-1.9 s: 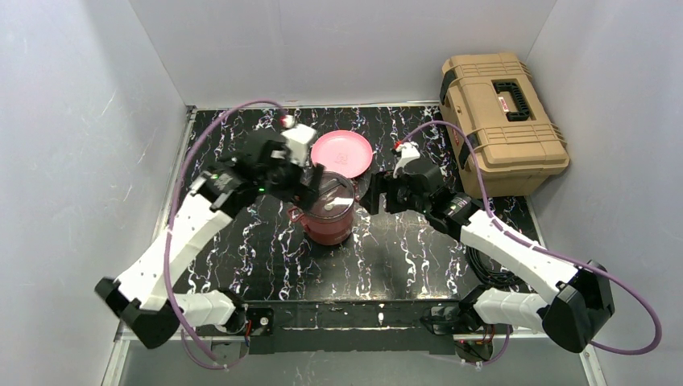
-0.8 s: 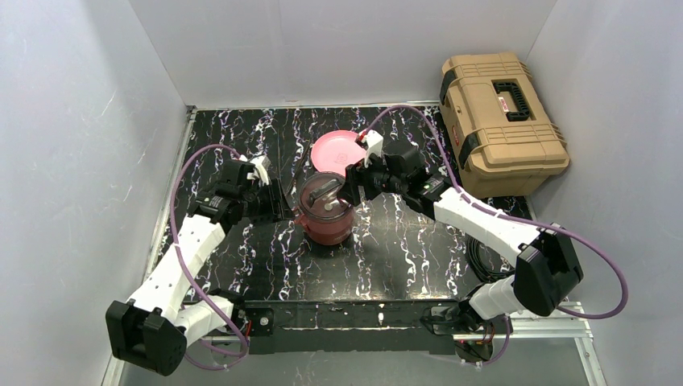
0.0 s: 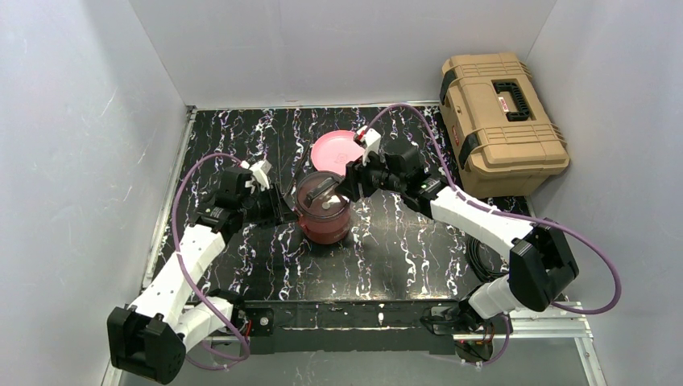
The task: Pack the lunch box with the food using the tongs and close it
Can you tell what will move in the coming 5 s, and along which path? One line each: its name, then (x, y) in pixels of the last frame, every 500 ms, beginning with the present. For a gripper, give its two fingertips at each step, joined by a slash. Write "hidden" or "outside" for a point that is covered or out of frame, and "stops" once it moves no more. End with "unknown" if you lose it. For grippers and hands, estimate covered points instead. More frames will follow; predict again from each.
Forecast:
dark red lunch box with lid: (323, 207) (328, 206) (333, 202) stops
robot's left gripper: (289, 219)/(296, 218) (291, 209)/(296, 209) (277, 190)/(299, 193) (282, 174)/(307, 182) (306, 180)/(329, 187) (312, 184)/(325, 189) stops
robot's right gripper: (335, 189)/(347, 179) (361, 183)/(379, 178) (376, 200)/(393, 199) (371, 205)/(383, 204) (365, 200)/(374, 198) (360, 200)/(362, 200) (359, 204)/(359, 204) stops

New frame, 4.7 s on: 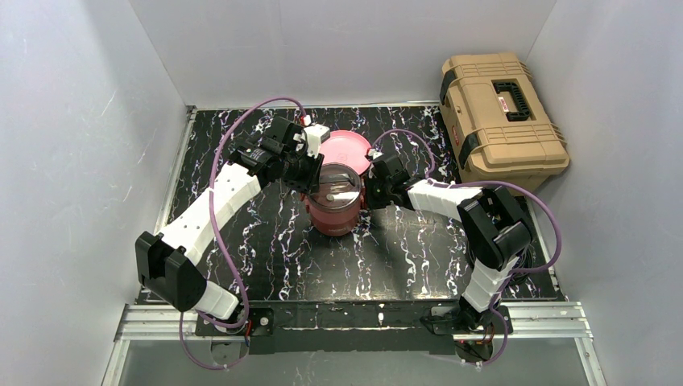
dark red lunch box with lid: (334, 199) (335, 195) (334, 193) (332, 194) (331, 194) (330, 193) (329, 191) (327, 189) (327, 187) (328, 184) (329, 180)
robot's left gripper: (315, 188)/(319, 191) (316, 183)/(320, 186) (315, 174)/(321, 178) (306, 184)/(326, 197) (279, 185)/(307, 193) (287, 176)/(312, 180) (294, 180)/(316, 181) (296, 178)/(316, 179) (294, 171)/(315, 176) (299, 168)/(317, 172) (302, 163)/(318, 167)
robot's right gripper: (357, 206)/(357, 206) (357, 206)/(357, 206) (356, 208)/(356, 208) (360, 190)/(364, 190) (357, 181)/(374, 181) (346, 187)/(364, 186) (341, 184)/(359, 183) (340, 182)/(356, 181) (340, 181)/(354, 180) (341, 178)/(355, 177) (343, 173)/(356, 172)

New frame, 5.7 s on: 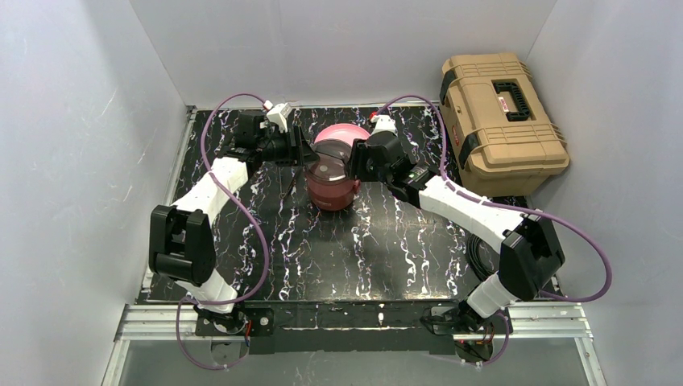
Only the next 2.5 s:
robot's left gripper: (305, 161)/(320, 162) (308, 159)/(322, 160) (308, 158)/(323, 158) (295, 183)/(320, 186) (253, 181)/(283, 179) (207, 179)/(244, 174)
robot's right gripper: (345, 168)/(358, 168) (346, 166)/(360, 166) (348, 164)/(362, 163) (350, 167)/(370, 166) (380, 168)/(412, 166) (418, 174)/(449, 176)

